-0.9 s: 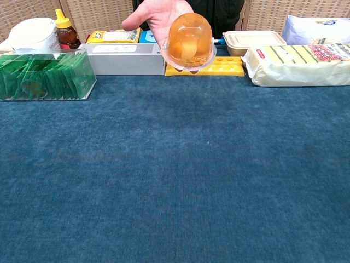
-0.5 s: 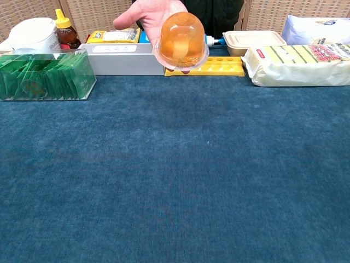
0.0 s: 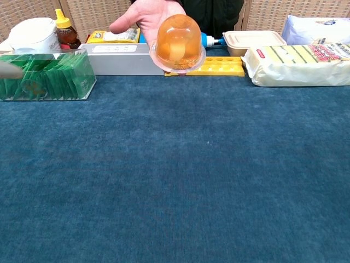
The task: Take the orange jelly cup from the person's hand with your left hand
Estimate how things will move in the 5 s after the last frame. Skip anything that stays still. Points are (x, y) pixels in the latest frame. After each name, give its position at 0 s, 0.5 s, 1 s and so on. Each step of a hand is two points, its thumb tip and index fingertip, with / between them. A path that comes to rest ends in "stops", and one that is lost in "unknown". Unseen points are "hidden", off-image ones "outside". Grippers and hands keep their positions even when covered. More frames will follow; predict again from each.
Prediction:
orange jelly cup: (178, 44) (169, 42) (161, 35) (158, 23) (158, 11) (155, 3) (123, 31) (97, 66) (102, 88) (113, 105) (116, 110)
left hand (five-fingered robot hand): (23, 73)/(0, 0) (123, 62)/(114, 0) (179, 59)/(180, 0) (178, 52)/(181, 4) (182, 37)/(182, 2) (180, 26)/(179, 0) (145, 59)/(149, 29) (115, 92)/(119, 61) (117, 108)/(119, 82) (125, 116)/(129, 79) (124, 111)/(131, 55)
hand (human hand) on the right: (111, 29)/(167, 72) (101, 28)/(158, 71) (93, 25)/(149, 65) (90, 21)/(147, 52) (85, 13)/(150, 39) (93, 20)/(158, 42) (131, 36)/(177, 49) (144, 36)/(181, 47) (137, 26)/(178, 40) (135, 17)/(180, 33) (135, 12)/(182, 29)

